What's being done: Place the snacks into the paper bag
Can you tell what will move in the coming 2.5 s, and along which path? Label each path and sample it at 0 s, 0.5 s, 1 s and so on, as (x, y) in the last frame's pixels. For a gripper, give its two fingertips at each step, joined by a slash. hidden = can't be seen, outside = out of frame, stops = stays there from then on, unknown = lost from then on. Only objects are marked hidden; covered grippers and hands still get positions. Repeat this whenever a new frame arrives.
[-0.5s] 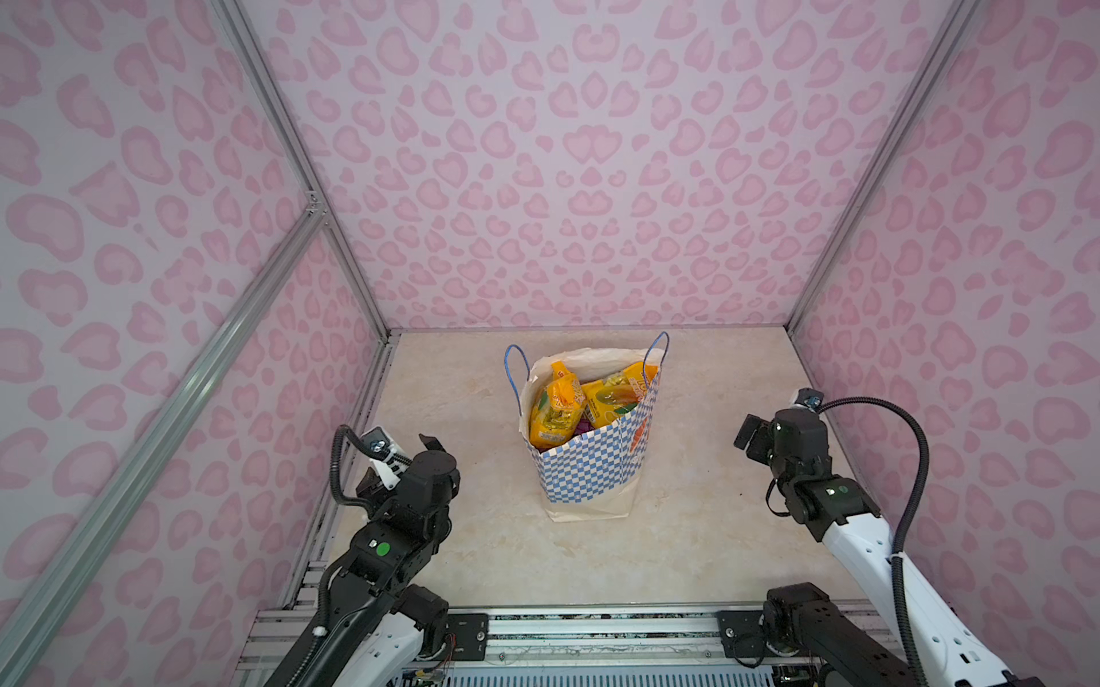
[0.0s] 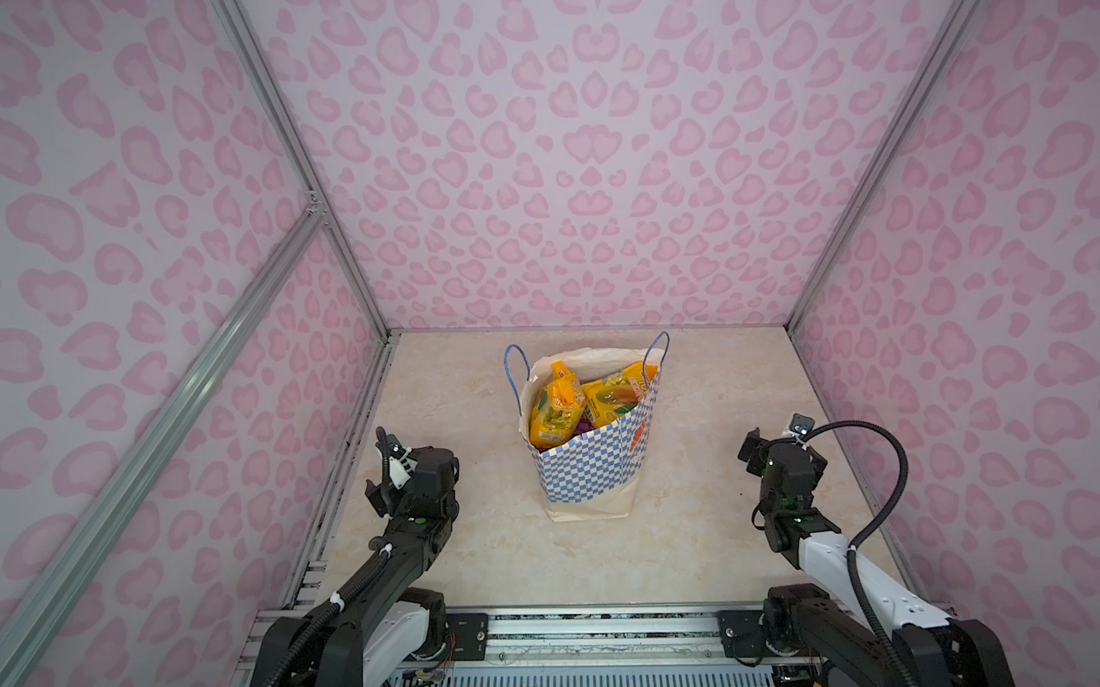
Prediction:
robot's left gripper: (370, 480)/(412, 452) (390, 449)/(433, 430) (385, 449)/(429, 428) (403, 434)/(446, 422) (410, 426)/(452, 415) (411, 424)/(453, 415)
robot's right gripper: (757, 431)/(805, 448) (739, 427)/(786, 438) (736, 415)/(782, 424) stops

